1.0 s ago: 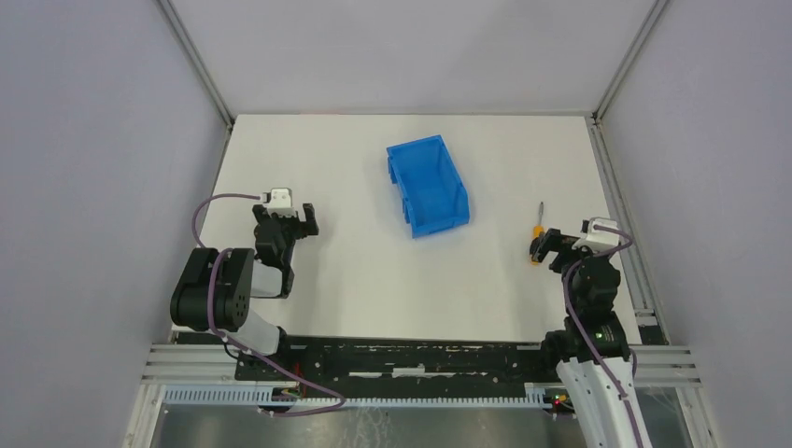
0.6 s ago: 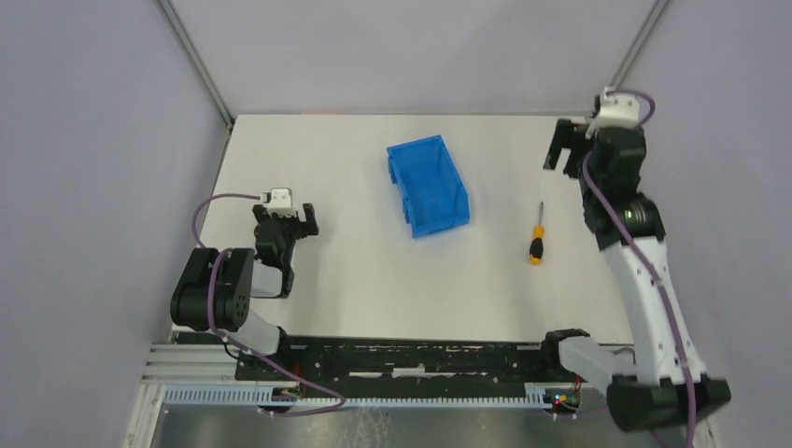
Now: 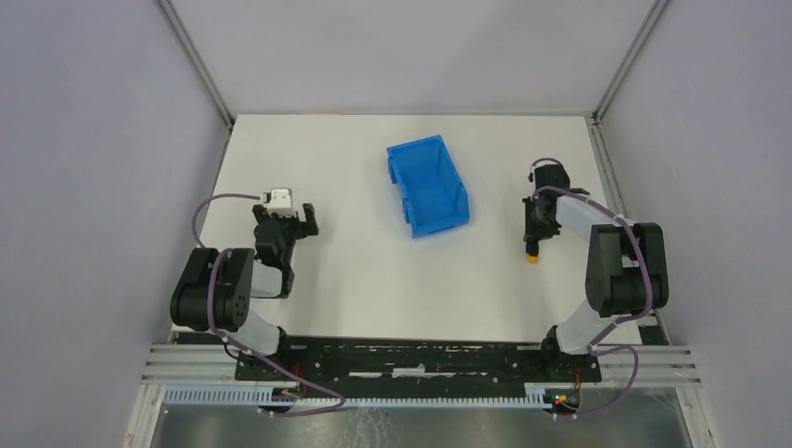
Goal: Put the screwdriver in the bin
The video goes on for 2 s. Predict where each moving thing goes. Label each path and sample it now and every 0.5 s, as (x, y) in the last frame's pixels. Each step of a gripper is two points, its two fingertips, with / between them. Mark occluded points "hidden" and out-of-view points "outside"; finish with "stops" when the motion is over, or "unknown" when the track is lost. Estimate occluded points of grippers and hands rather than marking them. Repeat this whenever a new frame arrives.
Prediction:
orange and black screwdriver: (533, 231) (553, 160) (419, 152) (420, 172) (424, 192)
right gripper: (527, 239)/(538, 239) (548, 169)/(558, 169) (421, 163)/(430, 158) (421, 182)/(431, 176) (423, 200)/(434, 194)

